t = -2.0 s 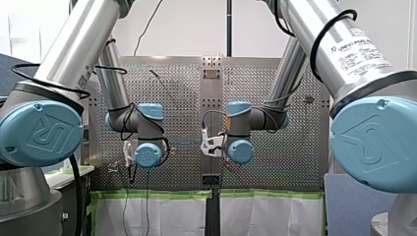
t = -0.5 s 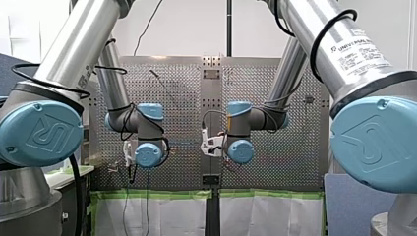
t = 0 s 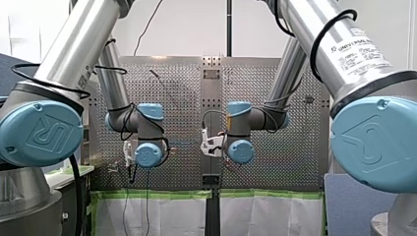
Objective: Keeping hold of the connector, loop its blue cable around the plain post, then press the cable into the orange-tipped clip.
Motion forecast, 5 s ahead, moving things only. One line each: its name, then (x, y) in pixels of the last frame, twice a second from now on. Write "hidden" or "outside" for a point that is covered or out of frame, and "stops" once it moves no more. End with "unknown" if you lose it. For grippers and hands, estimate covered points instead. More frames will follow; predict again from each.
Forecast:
blue cable with connector: (147, 177) (147, 177) (147, 177) (146, 178) (144, 179) (145, 179) (145, 177) (151, 163) (148, 147) (145, 130) (136, 120)
robot's left gripper: (164, 144) (164, 144) (164, 144) (164, 144) (164, 144) (164, 144) (164, 142) (167, 122) (160, 103) (154, 82) (144, 54)
robot's right gripper: (224, 139) (224, 139) (224, 139) (227, 152) (227, 158) (227, 158) (230, 153) (227, 130) (221, 97) (218, 65) (219, 59)

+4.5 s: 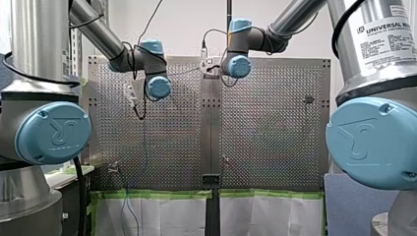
blue cable with connector: (145, 130) (136, 120) (126, 109) (119, 103) (118, 113) (122, 125) (129, 133) (137, 137) (143, 142) (149, 147) (151, 144)
robot's left gripper: (154, 82) (144, 54) (137, 40) (133, 45) (134, 65) (138, 79) (141, 85) (143, 91) (145, 95) stops
robot's right gripper: (218, 65) (219, 59) (215, 65) (213, 66) (217, 69) (216, 78) (214, 93) (208, 117) (207, 144) (211, 163) (215, 180)

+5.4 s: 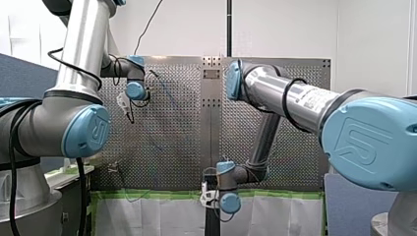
blue cable with connector: (155, 141) (155, 136) (158, 137) (160, 137) (161, 137) (162, 136) (162, 135) (161, 131) stops
robot's right gripper: (222, 194) (232, 215) outside outside (244, 223) (249, 217) (249, 197) (246, 172) (248, 150) (251, 149) (252, 161)

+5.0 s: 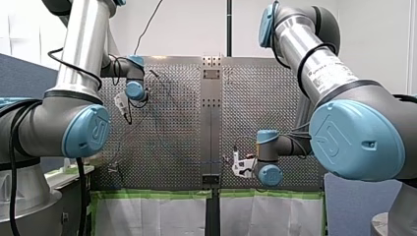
robot's left gripper: (143, 97) (141, 99) (135, 102) (139, 101) (141, 93) (139, 95) (138, 99) (137, 110) (136, 118) (130, 129) (128, 133)
robot's right gripper: (252, 161) (253, 162) (254, 169) stops

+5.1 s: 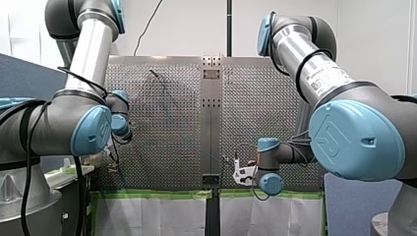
blue cable with connector: (155, 124) (153, 122) (151, 123) (149, 122) (147, 122) (145, 121) (145, 121) (145, 121) (147, 122) (150, 126) (150, 126)
robot's left gripper: (128, 135) (124, 149) (123, 150) (118, 149) (120, 128) (116, 124) (108, 130) (112, 129) (121, 119) (131, 116) (132, 108)

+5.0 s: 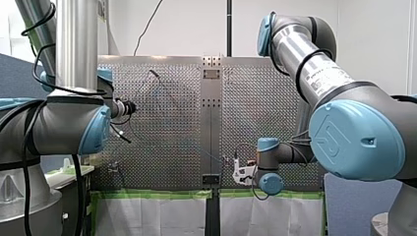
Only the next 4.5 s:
robot's left gripper: (132, 108) (134, 97) (131, 87) (121, 61) (116, 50) (122, 61) (126, 51) (132, 53) (143, 71) (143, 69)

